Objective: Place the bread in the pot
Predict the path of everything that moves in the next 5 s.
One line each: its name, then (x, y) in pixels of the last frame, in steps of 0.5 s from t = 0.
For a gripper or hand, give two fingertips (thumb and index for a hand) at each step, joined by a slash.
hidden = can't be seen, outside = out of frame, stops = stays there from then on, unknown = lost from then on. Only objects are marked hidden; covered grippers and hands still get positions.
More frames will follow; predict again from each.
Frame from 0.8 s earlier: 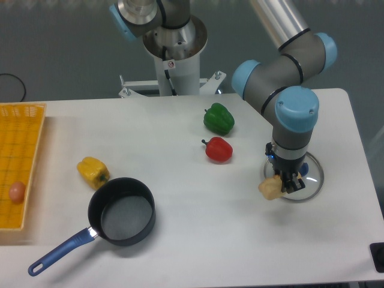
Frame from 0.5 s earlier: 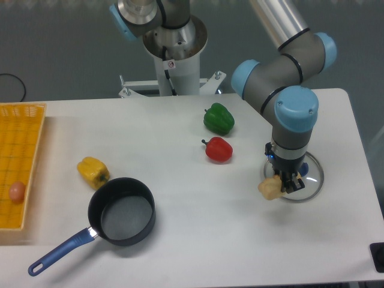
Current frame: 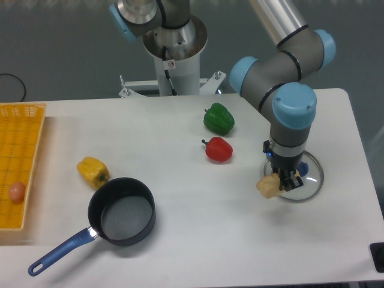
bread piece: (274, 184) (260, 178) (218, 181) (177, 185) (138, 190) (121, 200) (128, 211) (129, 211) (132, 209) (148, 187) (158, 170)
dark pot with blue handle: (114, 217) (114, 217) (114, 217) (114, 217) (114, 217) (114, 217) (114, 217) (115, 217) (117, 215) (136, 195) (148, 178)
human hand: outside outside outside outside outside outside outside outside (47, 258)/(57, 276) (75, 242)/(87, 255) (95, 242)/(110, 256)
gripper: (285, 188)/(276, 173) (273, 180)/(265, 165) (234, 186)/(225, 171) (184, 191)/(174, 177) (145, 193)/(136, 180) (123, 205)/(113, 192) (123, 212)/(108, 191) (127, 212)/(111, 186) (166, 203)/(148, 177) (230, 181)/(213, 153) (276, 171)/(262, 142)

